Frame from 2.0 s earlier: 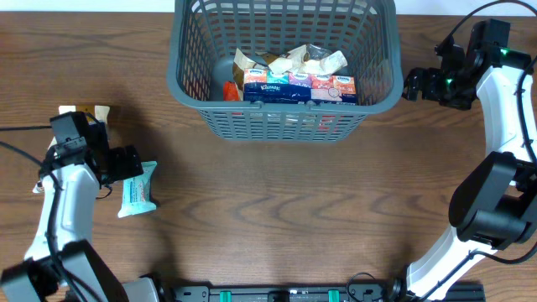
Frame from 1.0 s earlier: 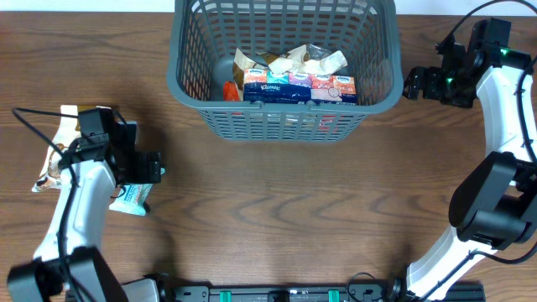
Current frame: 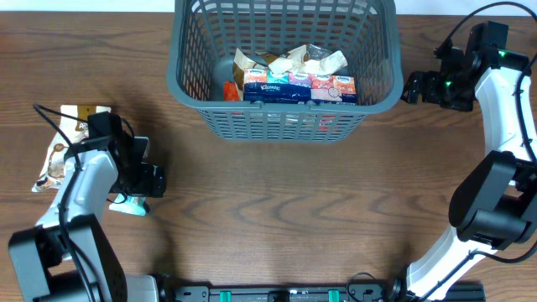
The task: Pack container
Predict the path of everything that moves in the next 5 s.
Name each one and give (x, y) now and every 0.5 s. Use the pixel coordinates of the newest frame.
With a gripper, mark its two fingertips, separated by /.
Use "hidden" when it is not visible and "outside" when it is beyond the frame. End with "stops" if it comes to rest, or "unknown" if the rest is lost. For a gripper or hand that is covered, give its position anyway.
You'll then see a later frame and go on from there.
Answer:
teal wipes packet: (137, 190) (140, 187) (138, 179) (127, 135) (149, 56) (221, 34) hidden hidden (227, 76) stops
robot's left gripper: (119, 186)/(159, 189) (129, 189)/(150, 191) (135, 188)/(143, 188) (108, 139)/(117, 138) (148, 41)/(158, 44) (220, 19)/(225, 27) (238, 49)/(240, 56) (233, 40)/(243, 83) outside/(211, 45) outside/(49, 72) (13, 103)/(64, 101)

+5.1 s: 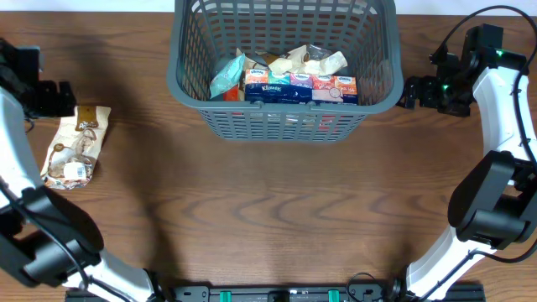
cream and brown snack pouch: (74, 148) (74, 148) (74, 148) (81, 150) (79, 153) (94, 147) (91, 124) (89, 117) (102, 128) stops
robot's left gripper: (21, 106)/(70, 104) (52, 140)/(94, 137) (65, 156)/(105, 155) (73, 159)/(89, 159) (80, 160)/(81, 160) (96, 152)/(97, 152) (83, 122)/(84, 122) (76, 117)/(77, 117) (66, 109)/(68, 110) (59, 112)/(104, 116) (78, 126)/(118, 130)

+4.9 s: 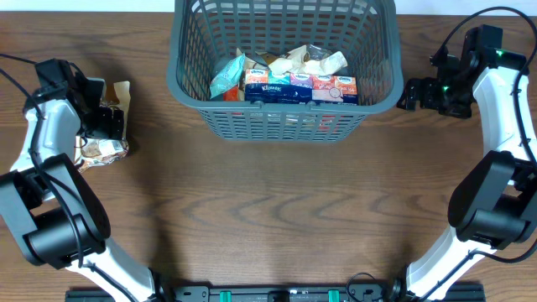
cream and brown snack pouch: (102, 128) (102, 130) (104, 131) (125, 98) (156, 44) (227, 23) (262, 37) (263, 73) (263, 80) (263, 97) (263, 107)
robot's left gripper: (76, 125)/(117, 129) (88, 134)/(122, 137) (106, 141)/(108, 142) (93, 94)/(96, 95) (149, 53)/(152, 55) (219, 16)/(221, 20) (254, 43)/(255, 46) (254, 75)/(256, 86) (239, 51)/(254, 92) outside outside
robot's right gripper: (400, 105)/(437, 111) (400, 105)/(437, 111) (400, 105)/(437, 111) (400, 104)/(437, 110) (400, 105)/(437, 111) (400, 106)/(437, 112) (400, 106)/(437, 112) (400, 105)/(437, 111) (400, 105)/(437, 111) (402, 94)/(440, 97) (442, 34)/(491, 33)

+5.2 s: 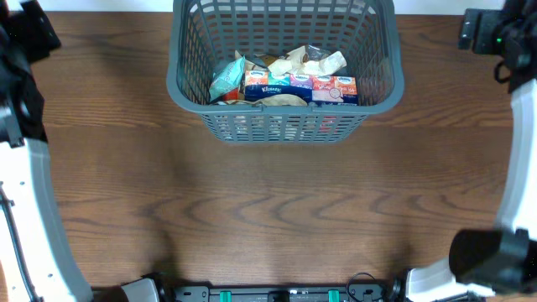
robot's left gripper: outside/(29, 17) (33, 121)/(90, 103) (92, 147)/(146, 144) (109, 146)/(162, 148) stops
robot's right gripper: (473, 20)/(532, 23) (461, 96)/(520, 108) (414, 176)/(467, 182) (404, 200)/(455, 206) (402, 207)/(452, 212) (401, 180)/(457, 176) (388, 166)/(444, 156) (379, 166)/(428, 162) (376, 176)/(422, 173) stops

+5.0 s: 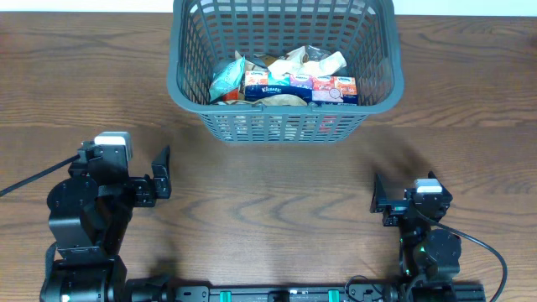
robot's left gripper: (109, 146)/(162, 148) (105, 152)/(160, 154) (108, 155)/(162, 156) (123, 165)/(171, 166) (121, 171)/(168, 170) (124, 170)/(171, 170) (134, 167)/(180, 172) stops

